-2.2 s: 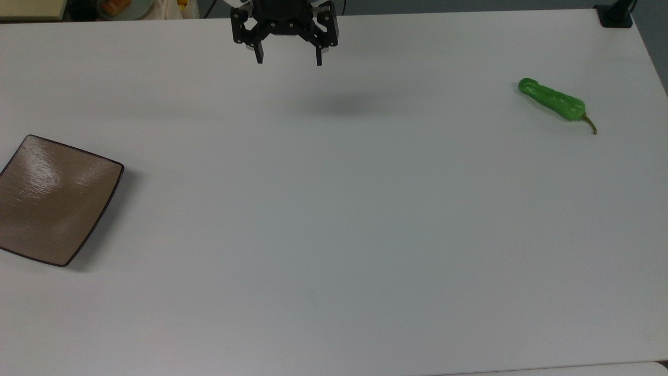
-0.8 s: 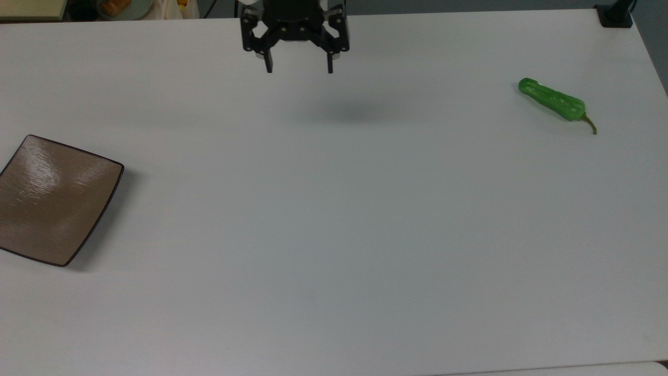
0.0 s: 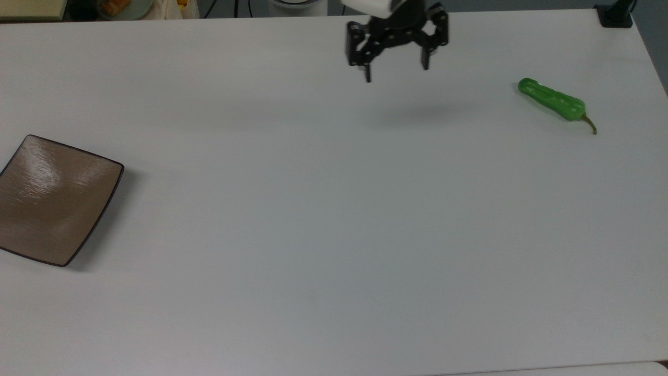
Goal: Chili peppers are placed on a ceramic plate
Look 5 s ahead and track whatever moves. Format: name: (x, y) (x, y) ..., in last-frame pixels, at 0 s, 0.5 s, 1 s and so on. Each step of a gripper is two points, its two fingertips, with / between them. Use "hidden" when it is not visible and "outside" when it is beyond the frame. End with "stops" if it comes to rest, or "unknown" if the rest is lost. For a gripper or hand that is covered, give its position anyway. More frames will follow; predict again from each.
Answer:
green chili pepper: (554, 101) (554, 101) (554, 101) (554, 101) (554, 101) (554, 101) (554, 101) (560, 105) (566, 110) (555, 114) (509, 116)
gripper: (373, 78)/(425, 67) (453, 94)/(500, 74) (502, 99)/(544, 75) (524, 116)/(562, 89) (536, 112)/(569, 85) (537, 111)/(565, 84) (539, 113)/(563, 89) (554, 111)/(563, 103) (557, 114)/(567, 105) (548, 120)/(559, 112) (500, 123)/(510, 115)

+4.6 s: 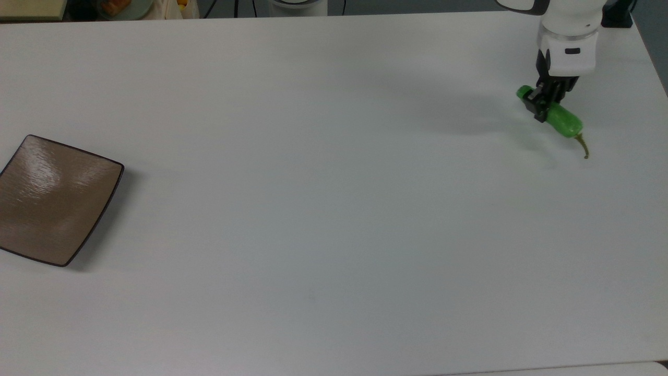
green chili pepper: (553, 115) (502, 116) (435, 129) (344, 150) (245, 166) (140, 166) (63, 171) (57, 189) (75, 202) stops
gripper: (544, 120)/(554, 112) (492, 123)/(502, 114) (425, 131)/(438, 124) (324, 149)/(340, 144) (235, 157)/(254, 156) (128, 156)/(148, 159) (57, 165)/(74, 171) (33, 170)/(67, 184) (37, 167)/(82, 185) (93, 149)/(137, 161) (151, 94)/(199, 99)

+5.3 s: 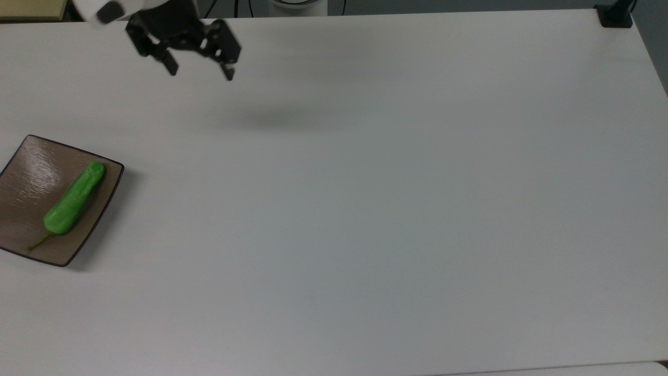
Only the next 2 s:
gripper: (179, 72)/(231, 75) (236, 45)/(291, 49) (253, 49)/(308, 54) (247, 50)/(302, 55) (245, 50)/(300, 56)

